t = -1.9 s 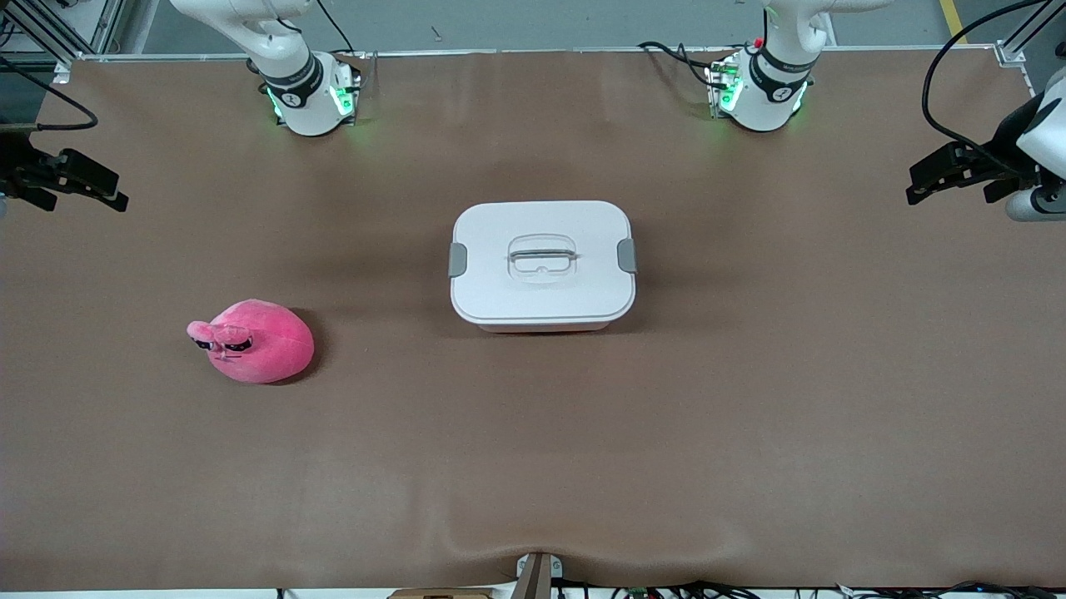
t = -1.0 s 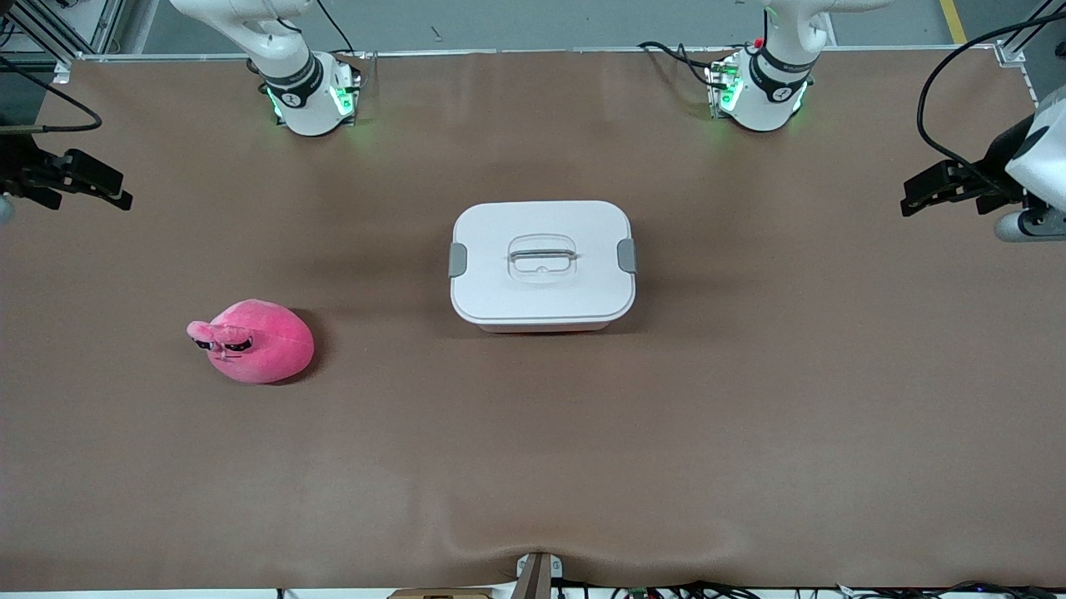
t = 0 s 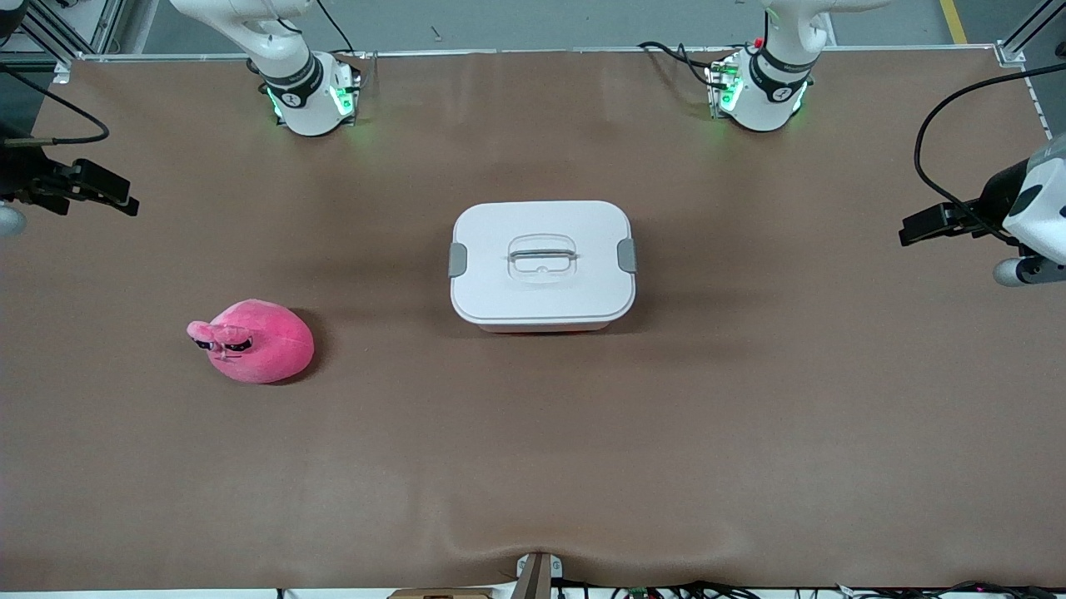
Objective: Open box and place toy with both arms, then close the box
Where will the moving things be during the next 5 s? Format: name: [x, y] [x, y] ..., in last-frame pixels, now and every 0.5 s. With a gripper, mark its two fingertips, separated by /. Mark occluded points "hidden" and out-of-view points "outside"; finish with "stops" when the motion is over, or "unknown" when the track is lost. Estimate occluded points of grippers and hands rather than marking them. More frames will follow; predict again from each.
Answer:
robot's left gripper: [904, 240]/[970, 231] [878, 252]/[934, 230] [835, 258]/[884, 225] [769, 261]/[808, 217] [698, 266]/[722, 214] [638, 273]/[645, 218] [578, 272]/[579, 221] [550, 273]/[549, 226] [542, 275]/[540, 231] [544, 274]/[541, 236] [541, 266]/[540, 244]
robot's right gripper: [70, 209]/[135, 209] [71, 210]/[136, 210] [73, 213]/[137, 213] [80, 225]/[143, 225] [93, 250]/[155, 251] [119, 295]/[179, 293] [166, 333]/[221, 330] [198, 348]/[249, 345] [214, 344]/[263, 341] [215, 337]/[265, 334] [213, 333]/[263, 329]

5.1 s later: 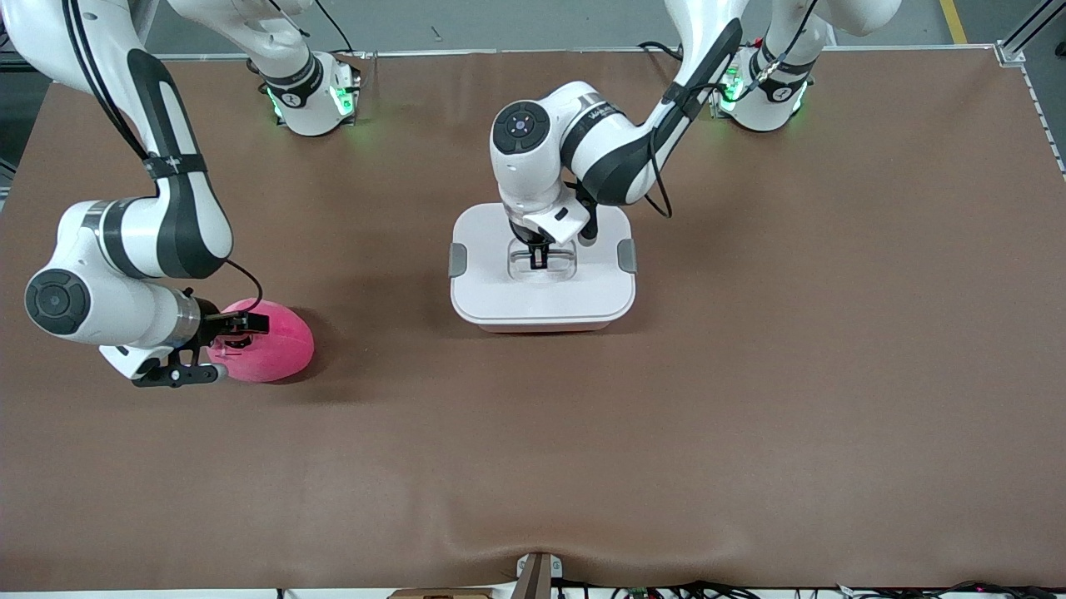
white box lid with grey latches: [543, 261] [543, 261] [542, 261] [544, 261] [579, 263] [614, 266] [663, 263] [725, 264] [753, 265] [766, 266] [768, 265]
pink plush toy: [255, 341] [256, 342] [256, 343] [259, 343] [300, 329] [340, 314] [395, 290] [429, 274] [456, 268] [486, 263] [512, 261]
robot's left gripper: [541, 266]/[540, 245] [540, 261]/[539, 250] [539, 257]/[539, 254] [539, 256]/[538, 252] [553, 257]/[552, 254] [601, 260]/[600, 257] [661, 256]/[661, 252] [729, 259]/[728, 255] [772, 265]/[772, 261] stops
robot's right gripper: [214, 331]/[263, 328] [218, 335]/[259, 333] [227, 343]/[246, 342] [232, 345]/[238, 345] [236, 340]/[242, 339] [302, 302]/[307, 297] [398, 247]/[401, 242] [437, 227]/[437, 223] [460, 213]/[459, 208] [479, 212]/[476, 204] [485, 168]/[473, 132]

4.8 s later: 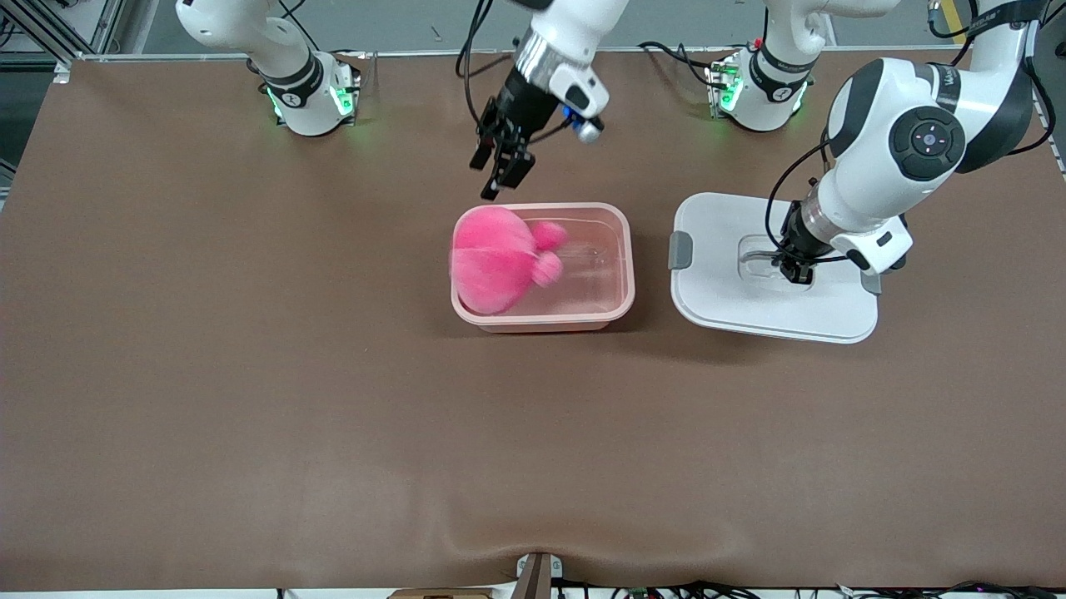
white box lid with grey latches: [775, 266] [756, 262] [738, 258] [718, 255] [675, 260] [635, 263] [603, 266] [578, 267] [563, 265] [548, 264] [543, 263]
pink plush toy: [505, 260] [525, 264] [544, 269] [563, 273] [563, 273] [563, 273] hidden hidden hidden hidden hidden
robot's left gripper: [777, 264]/[777, 260] [777, 264]/[777, 260] [762, 260]/[762, 256] [721, 251]/[721, 247] [680, 257]/[680, 253] [636, 260]/[635, 256] [607, 263]/[607, 259] [574, 263]/[573, 259] [552, 264]/[551, 260] [541, 257]/[540, 254] [540, 259]/[540, 255]
robot's right gripper: [485, 196]/[475, 168] [402, 200]/[410, 155] [276, 267]/[314, 217] [157, 277]/[213, 235] [64, 256]/[127, 224] [74, 221]/[140, 204] [76, 203]/[137, 200] [93, 199]/[152, 204] [81, 204]/[142, 206] [65, 191]/[129, 193] [62, 200]/[126, 201]

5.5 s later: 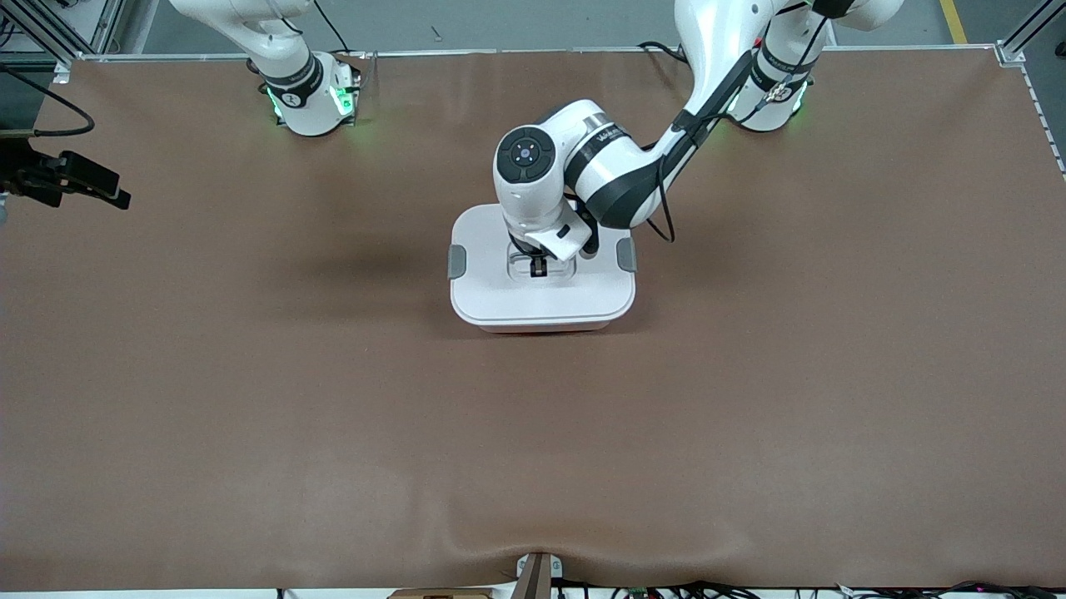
robot's left gripper: [538, 260]/[538, 256] [534, 271]/[533, 249] [558, 295]/[554, 246] [591, 295]/[592, 243] [644, 302]/[656, 248] [701, 311]/[726, 260] [759, 316]/[797, 271] [807, 315]/[856, 280] [830, 312]/[888, 286] [851, 309]/[913, 291] [889, 251]/[959, 241]

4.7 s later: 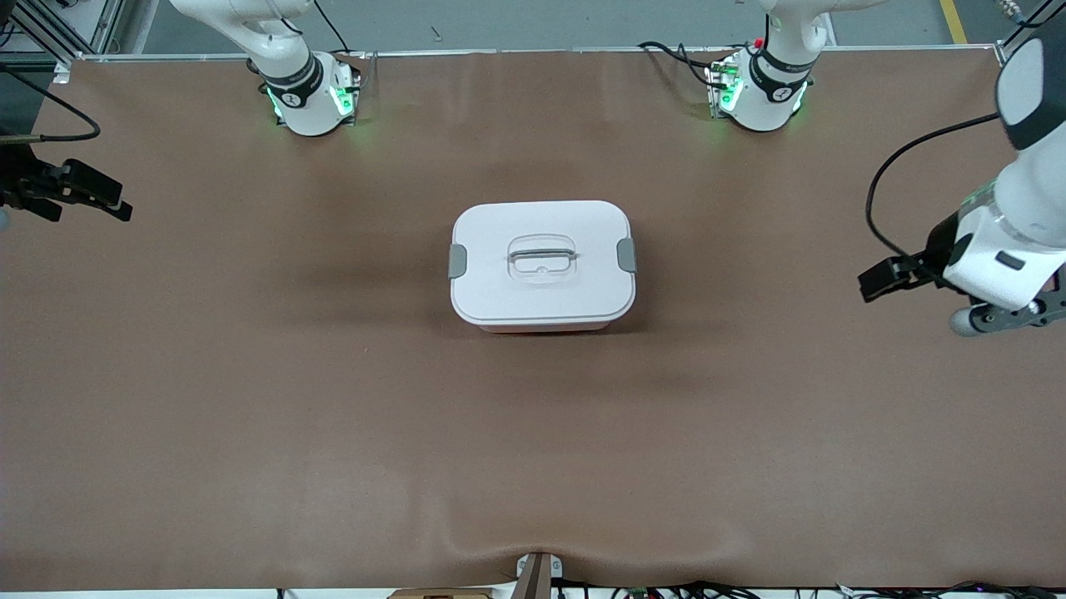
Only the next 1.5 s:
robot's left gripper: [869, 296]/[935, 282] [894, 224]/[965, 213] [907, 183]/[982, 175] [914, 184]/[991, 180]

